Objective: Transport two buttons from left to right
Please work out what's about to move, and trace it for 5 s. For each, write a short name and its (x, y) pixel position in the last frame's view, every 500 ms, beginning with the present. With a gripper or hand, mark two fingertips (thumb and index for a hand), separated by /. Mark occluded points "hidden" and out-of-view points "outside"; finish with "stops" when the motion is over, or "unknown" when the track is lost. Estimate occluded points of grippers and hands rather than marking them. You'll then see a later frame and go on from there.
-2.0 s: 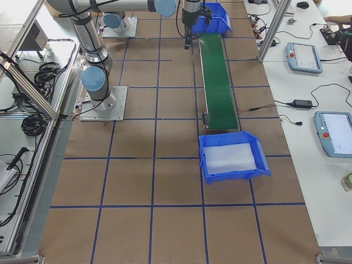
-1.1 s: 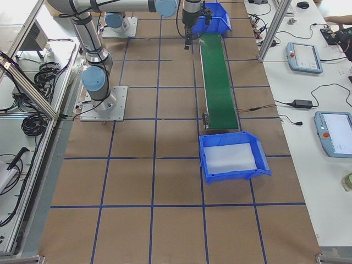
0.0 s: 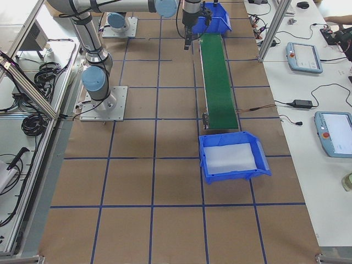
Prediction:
red-capped push button: hidden hidden hidden hidden hidden hidden (218, 5) (215, 8) (213, 11) (214, 22) (216, 34)
robot's left gripper: (214, 1)/(214, 7) (214, 9)/(214, 15) (212, 13)/(212, 18) (211, 16)/(212, 21) (211, 18)/(211, 23) (211, 19)/(212, 22) (213, 5)/(213, 8) outside/(211, 0) (209, 13)/(210, 15) (209, 28)/(210, 31) (210, 36)/(212, 39)

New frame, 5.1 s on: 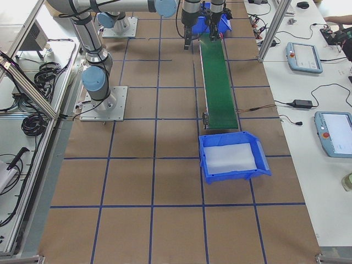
red-capped push button: (216, 36) (216, 41) (217, 46) (217, 50) (217, 52) (217, 53) (217, 54) (218, 56) (218, 58) stops
robot's left gripper: (211, 37)/(212, 40) (211, 35)/(213, 41) (214, 22)/(218, 29) (215, 6)/(217, 12) (209, 6)/(209, 12) (205, 6)/(205, 12) (204, 12)/(203, 17) (203, 13)/(202, 19) (203, 15)/(202, 20) (203, 16)/(202, 21) (203, 18)/(202, 22)
robot's right gripper: (186, 38)/(186, 49) (186, 38)/(186, 49) (186, 38)/(186, 49) (186, 38)/(186, 49) (186, 38)/(186, 49) (190, 38)/(191, 49) (196, 41)/(197, 52) (202, 44)/(204, 54) (212, 48)/(214, 57) (216, 52)/(219, 61) (213, 57)/(215, 65)

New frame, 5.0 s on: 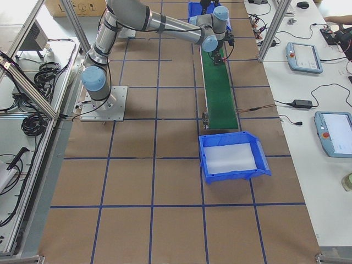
red-capped push button: (219, 60) (222, 62) (225, 65) (226, 76) (223, 97) (220, 118) (220, 137) (225, 147) (227, 149) (226, 153) (225, 155)
yellow-capped push button: hidden hidden hidden (204, 6) (206, 12) (208, 20) (210, 32) (213, 37) (214, 40) (215, 41) (215, 43)
robot's left gripper: (203, 18)/(202, 22) (204, 17)/(203, 20) (204, 7)/(203, 10) (205, 0)/(205, 3) (207, 7)/(207, 9) (207, 19)/(208, 22) (210, 30)/(210, 33) (213, 35)/(214, 37) (214, 34)/(215, 37) (211, 17)/(215, 23) (204, 2)/(207, 8)
robot's right gripper: (213, 56)/(215, 65) (212, 61)/(213, 65) (216, 63)/(218, 67) (219, 74)/(222, 78) (214, 96)/(217, 101) (208, 117)/(211, 123) (207, 136)/(208, 142) (216, 146)/(217, 152) (217, 147)/(218, 154) (215, 150)/(217, 157) (214, 153)/(216, 159)

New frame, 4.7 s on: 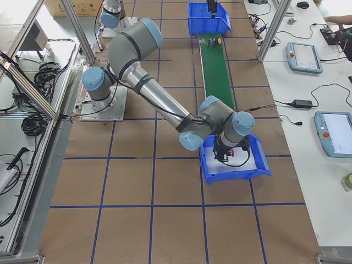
yellow-capped push button: (215, 42) (215, 43) (215, 44) (215, 45) (216, 47) (216, 48) (216, 50) (216, 51) (216, 52) stops
human hand: outside outside (317, 7)/(313, 4) (307, 8)/(301, 5) (303, 8)/(297, 5) (304, 8)/(297, 5) (304, 8)/(297, 5) (304, 8)/(297, 5) (304, 8)/(298, 5) outside outside
robot's left gripper: (209, 12)/(213, 18) outside/(202, 1) outside outside outside outside outside outside outside outside outside
robot's right gripper: (215, 152)/(216, 158) (214, 153)/(215, 160) (214, 154)/(215, 160) (214, 152)/(215, 161) (217, 146)/(219, 156) (224, 114)/(229, 127) (229, 81)/(236, 95) (229, 56)/(234, 68) (223, 48)/(225, 59) (214, 50)/(215, 60) (210, 52)/(211, 62)

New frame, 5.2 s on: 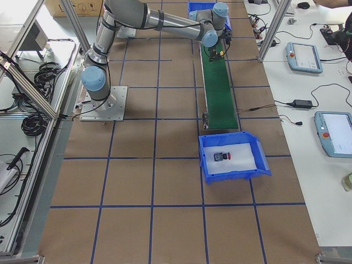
yellow-capped push button: (217, 54) (218, 56) (218, 58) (220, 61) (225, 76) (229, 97) (232, 119) (237, 131) (240, 140) (240, 147) (240, 154)
robot's right gripper: (209, 51)/(210, 61) (212, 52)/(213, 62) (214, 54)/(215, 62) (215, 59)/(216, 63) (221, 72)/(223, 76) (225, 98)/(227, 103) (228, 117)/(231, 123) (237, 127)/(240, 132) (233, 142)/(235, 147) (231, 148)/(233, 154) (233, 152)/(235, 158)

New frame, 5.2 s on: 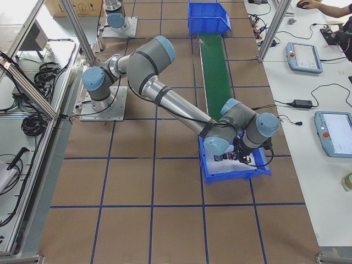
robot's right gripper: (234, 153)/(237, 159) (236, 153)/(238, 159) (236, 152)/(238, 159) (236, 151)/(239, 160) (237, 139)/(243, 152) (241, 108)/(249, 123) (234, 72)/(241, 85) (221, 50)/(225, 63) (202, 41)/(205, 53) (191, 39)/(192, 52) (187, 35)/(188, 46)

